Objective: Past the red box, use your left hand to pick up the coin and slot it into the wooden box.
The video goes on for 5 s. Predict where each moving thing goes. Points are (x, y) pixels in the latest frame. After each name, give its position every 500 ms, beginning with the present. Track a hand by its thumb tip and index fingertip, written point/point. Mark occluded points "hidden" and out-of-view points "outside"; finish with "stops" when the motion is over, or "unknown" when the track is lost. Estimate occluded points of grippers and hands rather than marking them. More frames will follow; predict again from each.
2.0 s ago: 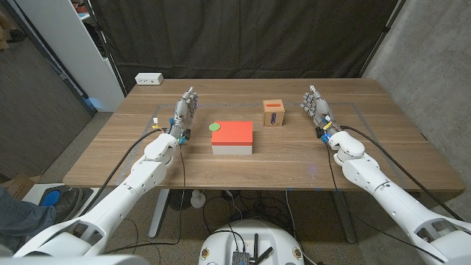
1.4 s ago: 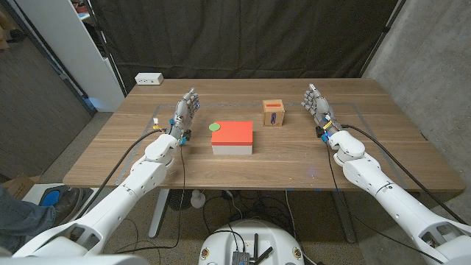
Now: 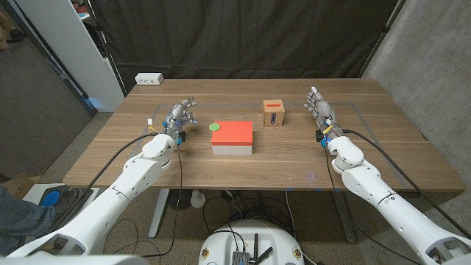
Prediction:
left robot hand: (192, 99)/(196, 104) (192, 103)/(196, 108) (192, 107)/(195, 114) (192, 110)/(194, 116) (192, 113)/(193, 119) (192, 116)/(193, 122) (191, 121)/(192, 127) (195, 124)/(196, 129) (201, 124)/(202, 130) (205, 124)/(206, 130) (210, 124)/(210, 130)
right robot hand: (313, 88)/(308, 93) (313, 88)/(309, 94) (314, 87)/(311, 93) (316, 84)/(312, 90) (317, 81)/(314, 88) (319, 79)/(315, 87) (318, 82)/(314, 89) (318, 84)/(315, 92) (318, 86)/(315, 93) stops

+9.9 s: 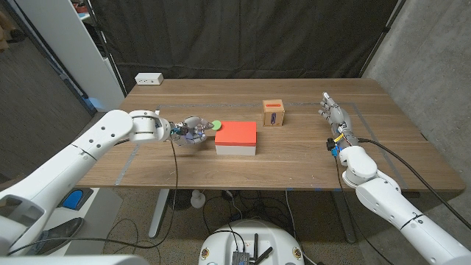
green coin: (216, 125) (213, 118) (212, 110) (213, 104) (215, 99) (215, 93) (217, 87) (225, 82) (232, 77) (240, 73) (250, 73)
left robot hand: (213, 125)/(213, 127) (210, 118)/(210, 120) (209, 111)/(209, 113) (211, 106)/(210, 107) (212, 100)/(211, 101) (212, 94)/(212, 95) (215, 87)/(214, 88) (221, 81)/(221, 81) (228, 76)/(229, 75) (237, 73)/(237, 71) (247, 73)/(248, 71)
right robot hand: (325, 93)/(321, 102) (326, 93)/(322, 101) (327, 92)/(323, 100) (327, 91)/(325, 99) (327, 90)/(325, 98) (327, 89)/(325, 97) (329, 89)/(326, 98) (332, 91)/(328, 99) (334, 92)/(330, 100) (336, 93)/(331, 102) (338, 95)/(332, 104)

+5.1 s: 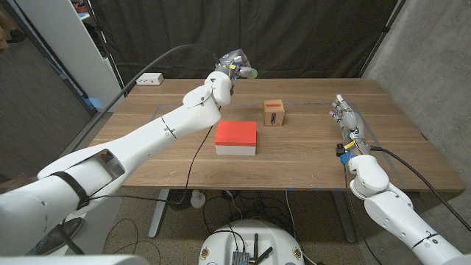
green coin: (252, 74) (258, 76) (262, 80) (265, 85) (268, 90) (272, 94) (274, 97) hidden hidden hidden hidden
left robot hand: (249, 73)/(250, 71) (256, 73)/(258, 72) (260, 75)/(262, 75) (263, 81)/(265, 80) (266, 86)/(269, 85) (269, 91)/(272, 90) (272, 94)/(274, 93) (272, 99)/(275, 96) stops

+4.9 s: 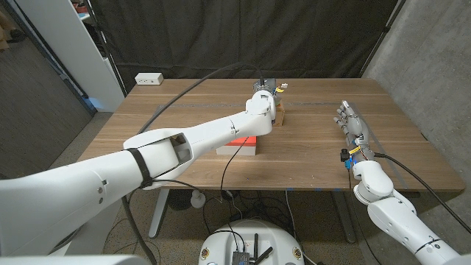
left robot hand: (273, 102)/(276, 99) (274, 103)/(276, 101) (274, 104)/(276, 102) (274, 104)/(277, 102) (274, 103)/(277, 101) (274, 103)/(277, 100) (274, 101)/(279, 97) (273, 97)/(279, 93) (269, 91)/(277, 87) (263, 87)/(267, 81) (257, 89)/(254, 77)
right robot hand: (344, 102)/(337, 110) (344, 102)/(337, 110) (343, 102)/(336, 110) (343, 102)/(336, 110) (342, 102)/(336, 110) (342, 102)/(336, 110) (342, 100)/(336, 109) (342, 99)/(336, 108) (340, 98)/(334, 106) (334, 96)/(329, 104) (328, 95)/(324, 102)

